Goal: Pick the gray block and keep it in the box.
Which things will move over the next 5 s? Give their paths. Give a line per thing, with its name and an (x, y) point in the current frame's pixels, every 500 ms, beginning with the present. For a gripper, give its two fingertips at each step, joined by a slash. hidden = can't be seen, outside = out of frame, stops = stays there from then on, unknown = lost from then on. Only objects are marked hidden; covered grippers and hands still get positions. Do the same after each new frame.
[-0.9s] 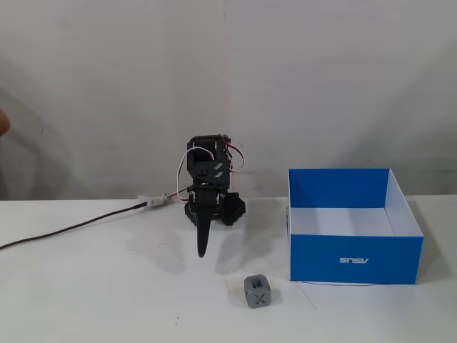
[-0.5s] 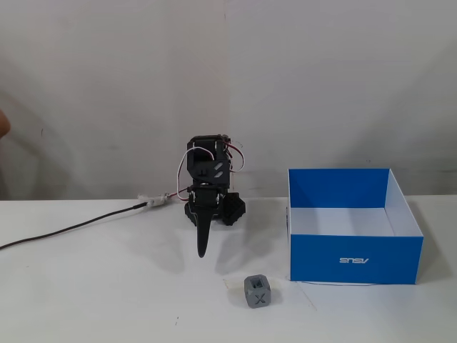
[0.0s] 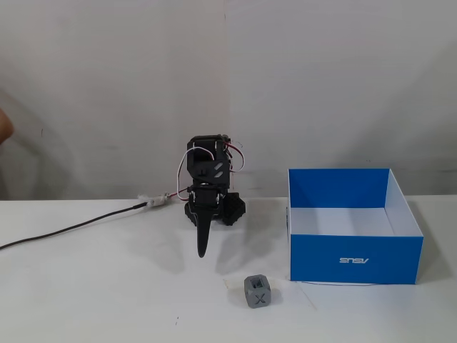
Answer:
gray block: (258, 292) (258, 292) (258, 292) (258, 292) (258, 290) (254, 269) (271, 203) (330, 165) (351, 219) stops
gripper: (209, 261)/(209, 261) (218, 258)/(218, 258) (232, 237)/(232, 237) (262, 246)/(268, 254) (258, 280)/(264, 307) (256, 287)/(257, 296) (272, 208)/(276, 210) (327, 160)/(339, 156) (317, 170)/(327, 164) (224, 219)/(224, 219) (203, 253)/(203, 253)

